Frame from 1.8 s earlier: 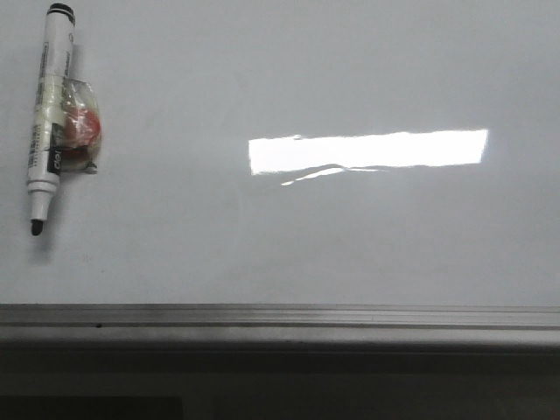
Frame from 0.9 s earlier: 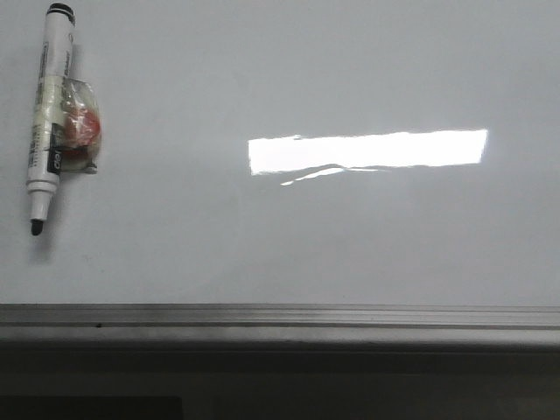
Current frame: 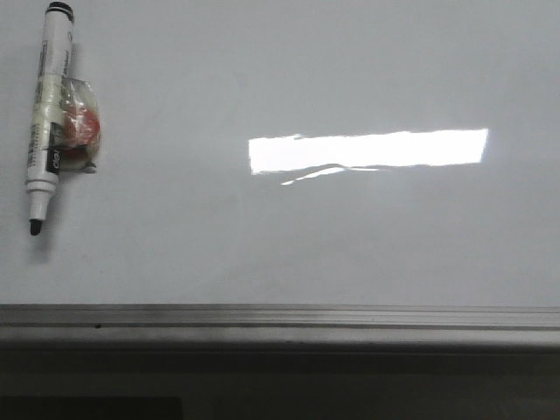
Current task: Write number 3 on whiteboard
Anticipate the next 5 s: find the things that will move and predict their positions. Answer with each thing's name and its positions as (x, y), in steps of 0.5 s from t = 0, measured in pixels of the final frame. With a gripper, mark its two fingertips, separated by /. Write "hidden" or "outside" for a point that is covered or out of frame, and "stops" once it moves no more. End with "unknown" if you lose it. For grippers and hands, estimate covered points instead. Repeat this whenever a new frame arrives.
white marker with taped red magnet: (56, 121) (56, 121) (56, 121) (55, 121) (67, 120) (110, 109) (159, 100) (170, 119) (196, 73) (221, 22) (212, 70)
left gripper: outside outside outside (49, 162)/(19, 157) (69, 170)/(40, 163) (106, 173)/(78, 157) (139, 174)/(110, 146) (144, 189)/(118, 155) (115, 171)/(87, 119) (79, 144)/(46, 75) (80, 145)/(47, 75)
right gripper: outside outside outside outside outside outside (358, 82)/(393, 77) (203, 92)/(258, 88) outside outside outside

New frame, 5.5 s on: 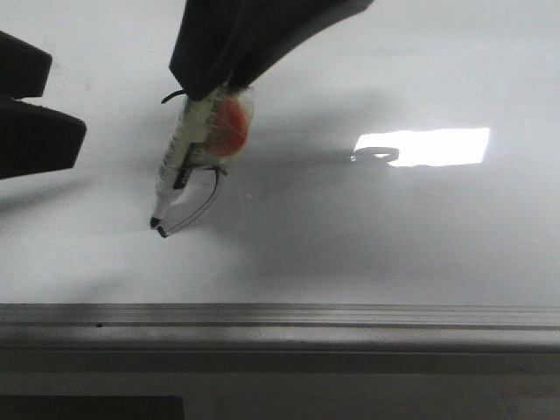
white marker with taped red magnet: (202, 118) (122, 67) (69, 99) (37, 127) (30, 136) stops
left gripper: (81, 146)/(47, 76) (101, 154)/(65, 108) (79, 176)/(40, 157) (63, 196)/(18, 193) (30, 159)/(5, 159) outside outside outside outside outside outside
right gripper: (184, 85)/(232, 83) (100, 30)/(157, 25) outside outside outside outside outside outside outside outside outside

